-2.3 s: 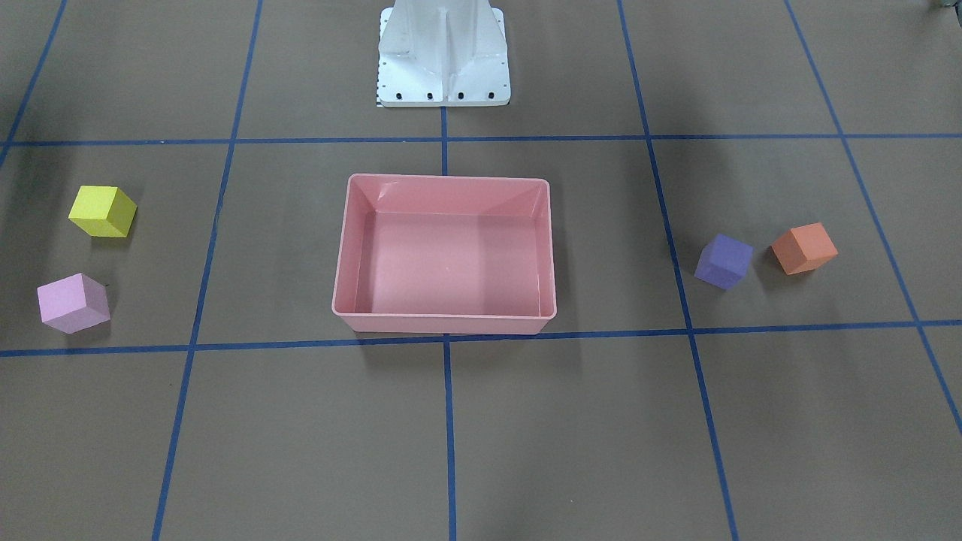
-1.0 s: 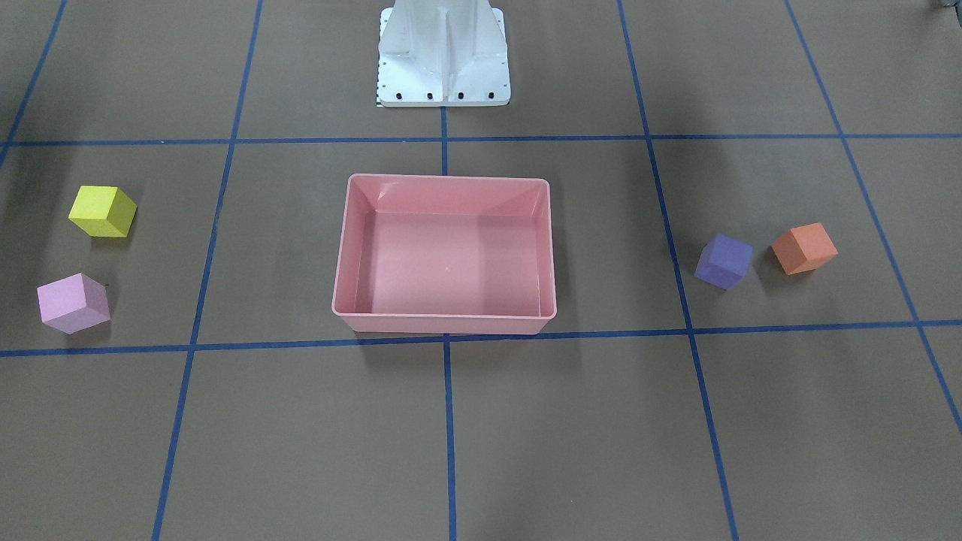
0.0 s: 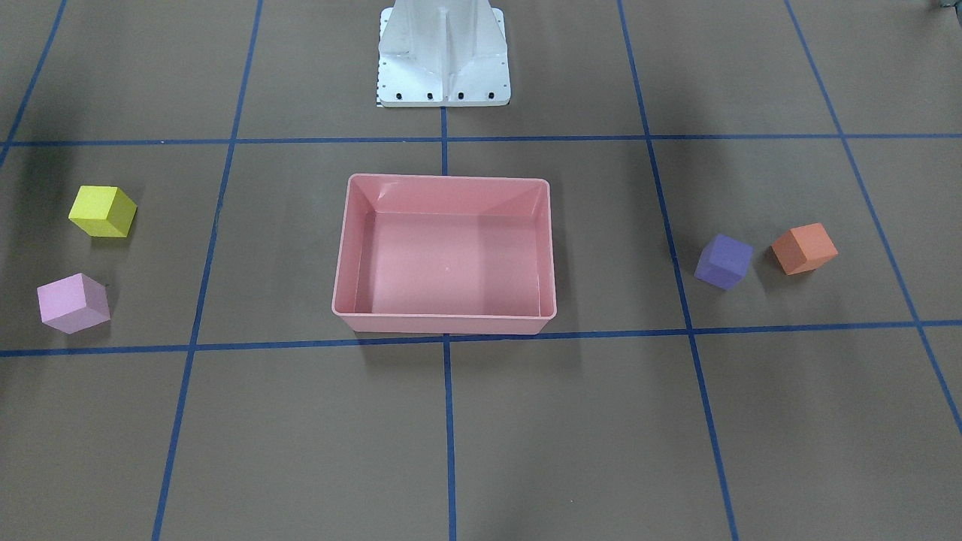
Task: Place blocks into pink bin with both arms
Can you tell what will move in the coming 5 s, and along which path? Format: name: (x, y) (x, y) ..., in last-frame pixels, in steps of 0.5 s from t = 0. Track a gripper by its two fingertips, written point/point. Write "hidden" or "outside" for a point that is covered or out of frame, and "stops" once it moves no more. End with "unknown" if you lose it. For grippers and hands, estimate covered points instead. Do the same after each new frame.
light pink block: (74, 304) (74, 304) (74, 304) (74, 304) (74, 304) (77, 299) (113, 283) (225, 260) (318, 242) (397, 228) (426, 233)
robot's left gripper: outside outside outside outside outside outside outside outside/(957, 175) (946, 193)/(897, 189) (864, 207)/(815, 200) (807, 229)/(755, 218)
robot's right gripper: outside (25, 254)/outside (79, 271)/(18, 298) (88, 282)/(29, 308) (93, 288)/(37, 312) (95, 292)/(57, 310) (117, 271)/(77, 287) (281, 244)/(244, 252) (414, 213)/(379, 217) (437, 217)/(404, 220) (443, 217)/(392, 221)

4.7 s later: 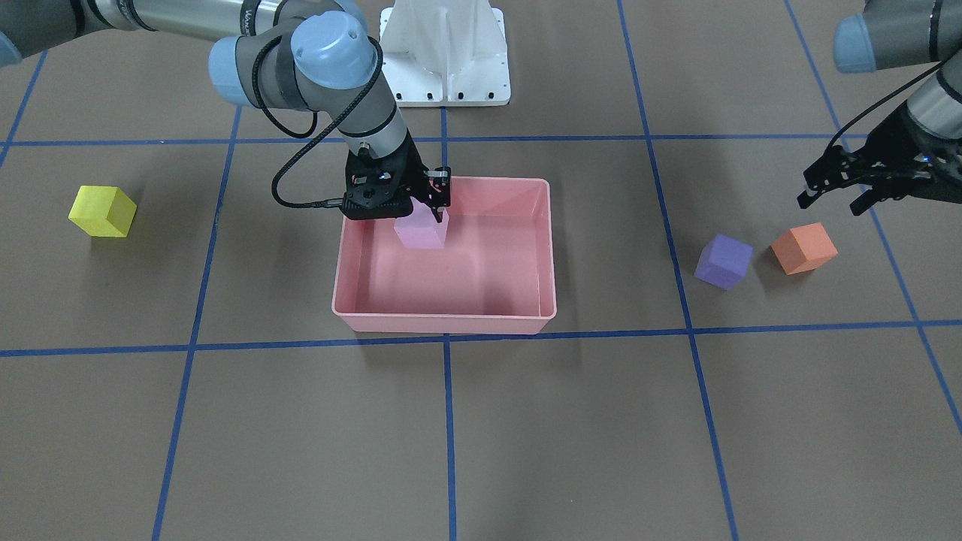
light pink block: (421, 224) (429, 236) (436, 248) stops
purple block: (724, 261) (724, 261) (725, 262) (725, 263) (723, 263) (703, 254) (673, 241) (613, 220) (530, 216) (493, 219) (502, 227)
robot's left gripper: (846, 215)/(796, 207) (797, 234)/(746, 221) (776, 256)/(725, 242) (756, 267)/(707, 251) (756, 273)/(709, 258) (733, 266)/(702, 257) (686, 243)/(658, 240) (584, 207)/(553, 207) (509, 211)/(477, 214) (513, 216)/(482, 220) (526, 215)/(477, 221)
robot's right gripper: (438, 220)/(404, 222) (438, 216)/(384, 219) (340, 223)/(281, 225) (273, 235)/(211, 239) (258, 240)/(194, 245) (231, 243)/(166, 247) (111, 244)/(41, 251) (24, 224)/outside (32, 208)/outside (102, 204)/(46, 214) (114, 216)/(63, 213)

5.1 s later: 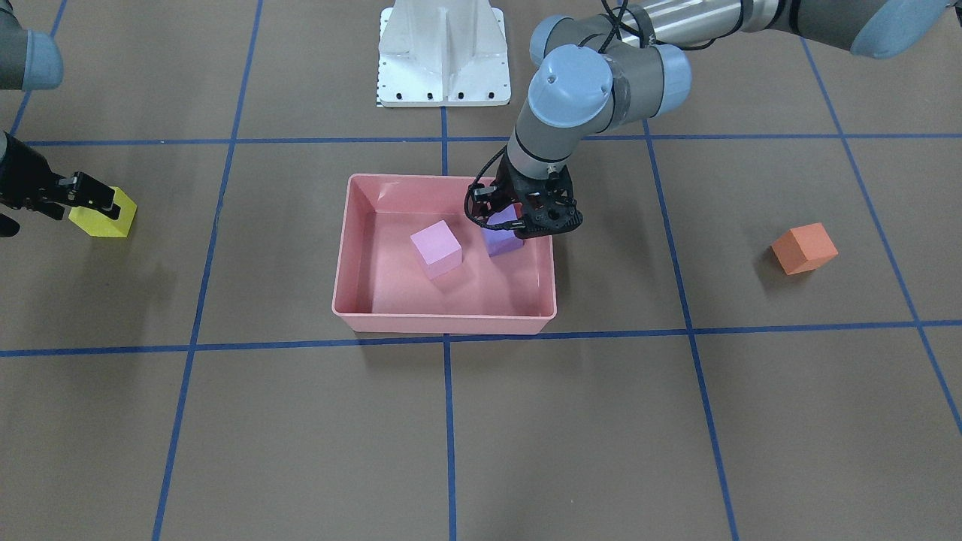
yellow block: (102, 212) (102, 212) (107, 214) (112, 217) (140, 219) (281, 214) (385, 212) (382, 220) (379, 228) (380, 239) (382, 249)
robot's left gripper: (527, 214)/(476, 221) (529, 216)/(478, 223) (530, 216)/(479, 223) (547, 215)/(493, 218) (682, 225)/(627, 219) (789, 239)/(734, 231) (824, 250)/(769, 242) (843, 244)/(790, 241) (854, 231)/(804, 236) (852, 223)/(806, 236) (837, 234)/(792, 246)
robot's right gripper: (113, 217)/(62, 212) (120, 212)/(69, 207) (130, 211)/(79, 206) (124, 211)/(92, 209) (148, 219)/(115, 214) (335, 199)/(301, 191) (417, 218)/(385, 210) (404, 225)/(373, 216) (398, 227)/(359, 216) (395, 225)/(343, 210) (357, 233)/(302, 218)

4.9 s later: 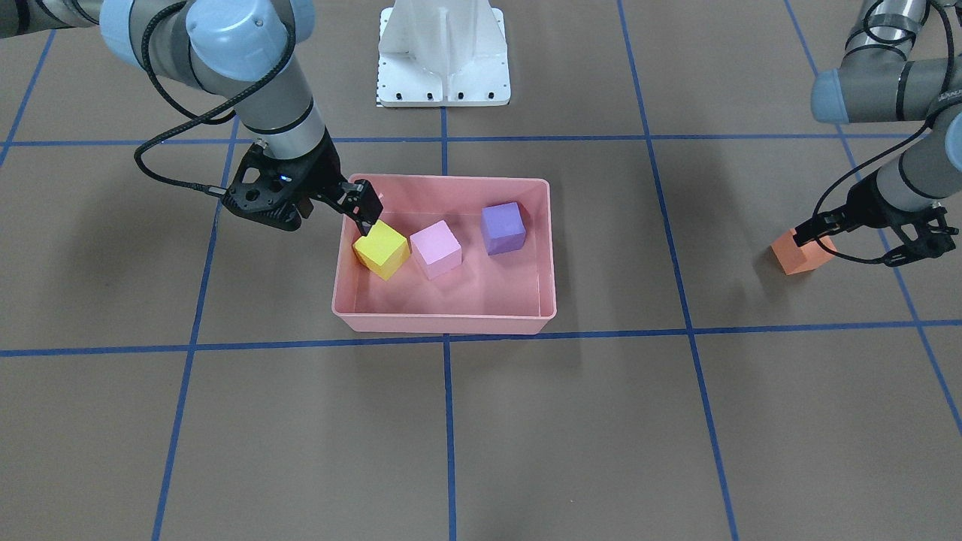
orange block: (804, 248) (801, 250) (799, 252) (726, 256) (631, 252) (535, 245) (509, 261) (500, 283) stops
robot's left gripper: (839, 232)/(794, 245) (826, 237)/(781, 248) (810, 249)/(779, 256) (748, 257)/(719, 264) (601, 230)/(569, 239) (513, 240)/(479, 250) (512, 262)/(477, 273) (539, 251)/(487, 263) (731, 200)/(676, 196) (945, 197)/(882, 186) outside
robot's right gripper: (359, 233)/(305, 217) (349, 230)/(295, 215) (310, 231)/(254, 215) (245, 234)/(186, 222) (165, 247)/(99, 241) (151, 251)/(84, 246) (150, 252)/(83, 247) (139, 251)/(71, 246) (29, 239)/outside outside outside

